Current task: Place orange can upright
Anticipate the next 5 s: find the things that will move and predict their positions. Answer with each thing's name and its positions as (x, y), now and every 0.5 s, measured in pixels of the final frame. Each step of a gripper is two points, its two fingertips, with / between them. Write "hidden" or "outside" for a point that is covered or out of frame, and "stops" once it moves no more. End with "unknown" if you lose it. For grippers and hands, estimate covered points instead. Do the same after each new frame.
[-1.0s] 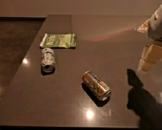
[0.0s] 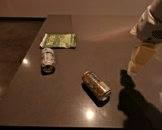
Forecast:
orange can: (96, 86) (96, 86) (96, 86) (96, 86) (96, 86) (96, 86) (96, 86) (98, 85) (103, 81) (107, 72) (110, 65)
robot gripper: (131, 74)/(131, 32) (115, 80)/(123, 41) (105, 86)/(118, 49) (97, 90)/(115, 54) (90, 92)/(114, 59) (84, 92)/(114, 64) (81, 91)/(114, 67) (87, 88)/(109, 71) (92, 84)/(107, 73) (97, 74)/(109, 64) (101, 67)/(110, 56)

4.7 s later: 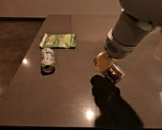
orange can: (109, 68) (111, 63) (110, 63) (109, 65) (107, 68) (104, 69) (102, 69) (100, 70) (99, 71) (100, 72) (101, 72)
robot gripper: (99, 70)/(109, 60) (101, 65)/(110, 54) (102, 65)/(109, 53) (101, 67)/(108, 55) (100, 70)/(107, 58) (98, 72)/(105, 59) (96, 73)/(104, 60) (95, 74)/(103, 61) (94, 75)/(102, 62) (94, 76)/(102, 63) (96, 76)/(105, 63)

